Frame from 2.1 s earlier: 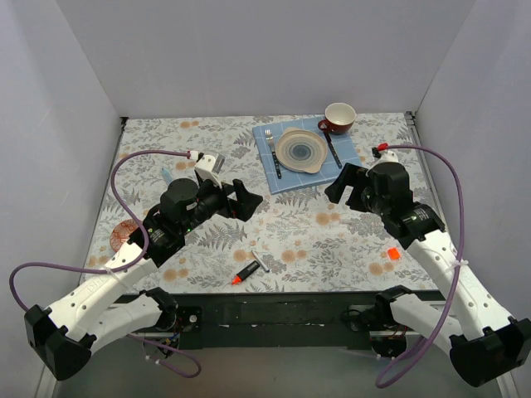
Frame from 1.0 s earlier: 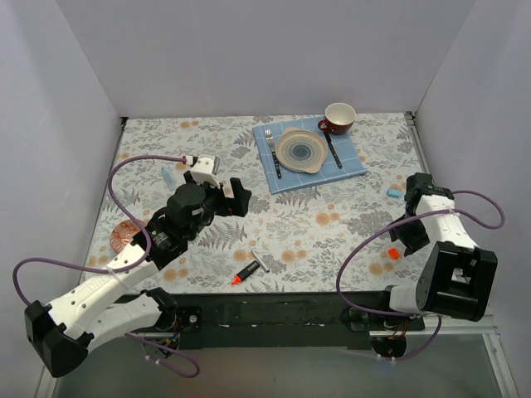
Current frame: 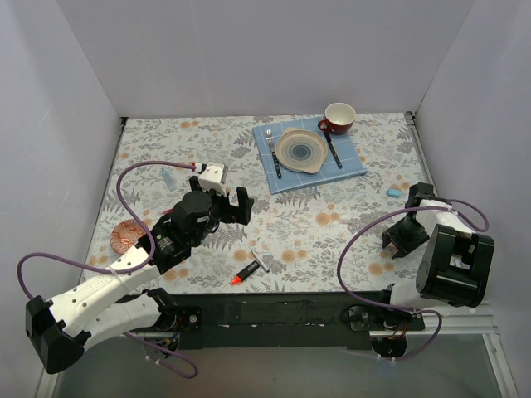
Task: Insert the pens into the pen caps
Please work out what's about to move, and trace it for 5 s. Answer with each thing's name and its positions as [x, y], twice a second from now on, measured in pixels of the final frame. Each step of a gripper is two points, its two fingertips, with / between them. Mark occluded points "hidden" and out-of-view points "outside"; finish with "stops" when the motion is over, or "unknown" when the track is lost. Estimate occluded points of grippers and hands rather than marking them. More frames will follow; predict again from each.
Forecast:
orange pen cap: hidden hidden [402, 244] [402, 244] [402, 244] [380, 240] [353, 236] [339, 236] [335, 235] [335, 235] hidden
robot's left gripper: [222, 191]/[253, 199] [222, 191]/[253, 199] [222, 190]/[253, 198] [230, 197]/[260, 206] [227, 197]/[258, 205] [226, 196]/[256, 204] [223, 195]/[254, 203] [216, 193]/[248, 198] [200, 187]/[230, 176] [174, 186]/[197, 180] [170, 193]/[192, 190]
robot's right gripper: [385, 247]/[394, 257] [385, 242]/[395, 254] [407, 230]/[418, 248] [406, 232]/[418, 248] [400, 235]/[411, 250] [400, 235]/[406, 242] [349, 230]/[357, 232] [327, 228]/[340, 227] [284, 225]/[293, 216] [243, 267]/[240, 249] [245, 277]/[239, 263]

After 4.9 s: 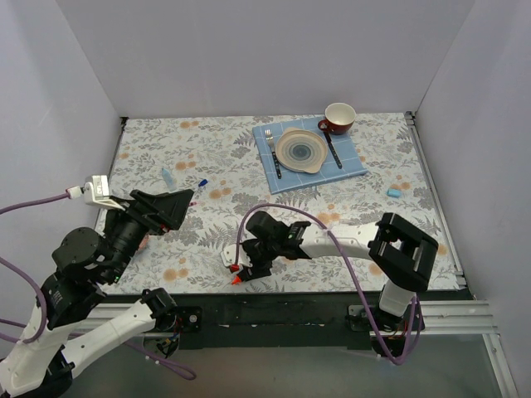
black highlighter with orange tip: [246, 272] [243, 271] [242, 266] [246, 250] [253, 227] [256, 224] [260, 229] [268, 234] [274, 235] [277, 233] [278, 225]
robot's left gripper: [170, 192]/[193, 188] [169, 195]/[192, 192] [175, 199]/[199, 195] [195, 222]/[214, 213] [225, 226]/[243, 219] [250, 220]/[256, 219] [258, 223]/[261, 224] [270, 228]/[272, 231] [279, 229]/[280, 231] [282, 228]/[282, 232] [285, 224]/[288, 234]
robot's right gripper: [247, 277]/[241, 261] [243, 276]/[239, 267] [239, 272]/[238, 265] [244, 248]/[246, 240] [248, 226]/[252, 219] [250, 226]/[255, 219] [261, 239]/[267, 227] [269, 249]/[270, 245] [271, 252]/[272, 249] [272, 253]/[272, 252] [272, 243]/[272, 241]

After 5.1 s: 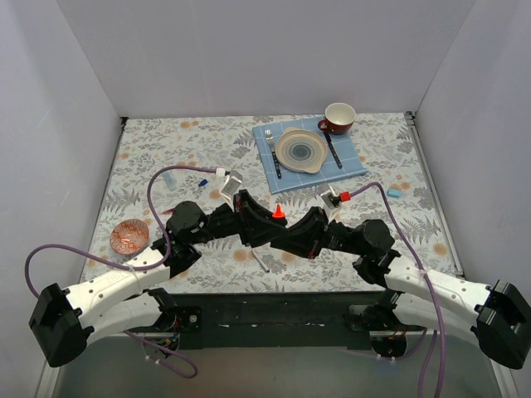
black highlighter with orange tip: [279, 223] [278, 224] [276, 231] [275, 237] [277, 236] [276, 226] [263, 210] [251, 195] stops
robot's left gripper: [287, 222]/[289, 229] [289, 221]/[290, 223] [286, 235]/[286, 238] [285, 240]/[285, 243] [286, 238]/[287, 246] [286, 239]/[287, 242] [268, 201]/[271, 203] [253, 199]/[256, 202] stops
robot's right gripper: [270, 240]/[270, 239] [274, 241]/[275, 231] [283, 228]/[288, 213] [272, 227]/[273, 221] [276, 223]/[276, 222] [278, 220]/[279, 215] [306, 212]/[320, 210] [334, 230]/[350, 230] [336, 232]/[349, 239] [334, 225]/[347, 240] [333, 228]/[344, 242]

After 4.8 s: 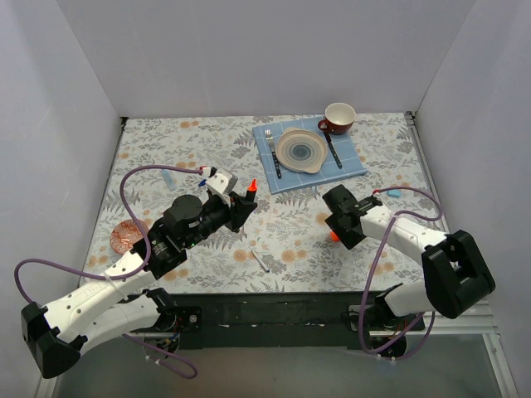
orange pen cap: [335, 235] [331, 234] [311, 228] [303, 235] [301, 235] [301, 235] [301, 235] [301, 235] [302, 235] [302, 235] [310, 235]
robot's right gripper: [334, 227]/[346, 242] [332, 227]/[339, 234] [305, 225]/[311, 222] [294, 235]/[298, 228] [293, 225]/[306, 213] [307, 221]/[321, 229] [303, 226]/[316, 236] [297, 231]/[309, 239] [301, 233]/[310, 239] [300, 234]/[308, 239] [309, 235]/[311, 237]

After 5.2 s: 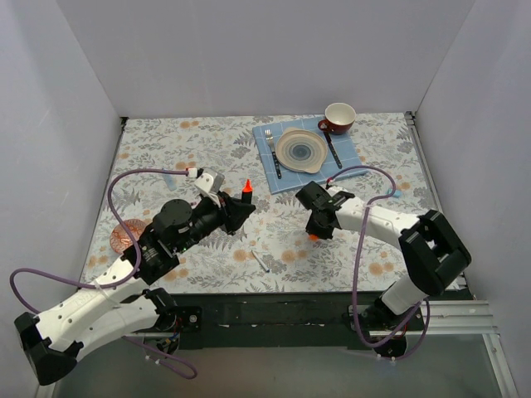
black highlighter with orange tip: [246, 196] [250, 207] [257, 222] [267, 224] [273, 225] [275, 224] [277, 226] [283, 228] [281, 215] [274, 201] [266, 206]
orange pen cap: [313, 235] [305, 239] [304, 225] [295, 199] [283, 198] [277, 203] [280, 211] [287, 215] [285, 202] [277, 188] [271, 192]
robot's left gripper: [251, 203]/[255, 205] [254, 217]/[257, 218] [261, 234]/[264, 234] [272, 234]/[275, 235] [278, 236]/[280, 237] [279, 233]/[281, 234] [280, 233]/[282, 234] [286, 233]/[288, 234] [284, 217]/[286, 218] [283, 210]/[285, 213] [270, 216]/[270, 219]
robot's right gripper: [313, 234]/[316, 235] [304, 237]/[308, 237] [304, 227]/[308, 226] [293, 196]/[298, 196] [281, 195]/[285, 195] [273, 200]/[277, 200] [279, 207]/[283, 207] [286, 212]/[290, 213] [280, 217]/[301, 219] [284, 209]/[300, 194] [268, 190]/[284, 165]

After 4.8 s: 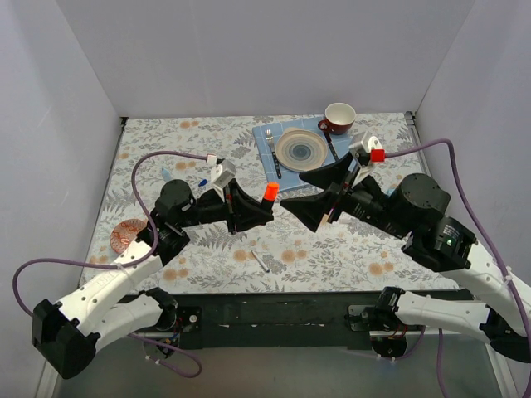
black highlighter with orange tip: [267, 203] [265, 210] [263, 216] [264, 215] [264, 213] [264, 212] [264, 209] [264, 212] [263, 214] [260, 209] [255, 209]
orange pen cap: [271, 189] [270, 196] [269, 203] [269, 202] [270, 200] [268, 199] [269, 196] [271, 199] [271, 201] [267, 197] [262, 197]
robot's left gripper: [273, 212]/[274, 215] [269, 223]/[269, 226] [268, 225]/[268, 228] [269, 224]/[269, 227] [269, 223]/[269, 226] [270, 223]/[270, 226] [269, 216]/[269, 218] [268, 219]/[268, 221] [267, 219]/[267, 221] [263, 213]/[264, 215] [260, 211]/[260, 213]
robot's right gripper: [280, 200]/[296, 175] [269, 183]/[277, 171] [267, 195]/[269, 181] [271, 207]/[272, 197] [270, 206]/[271, 195] [264, 199]/[264, 199] [265, 194]/[265, 193] [268, 200]/[268, 199] [267, 203]/[268, 202] [263, 199]/[264, 198] [257, 199]/[258, 198]

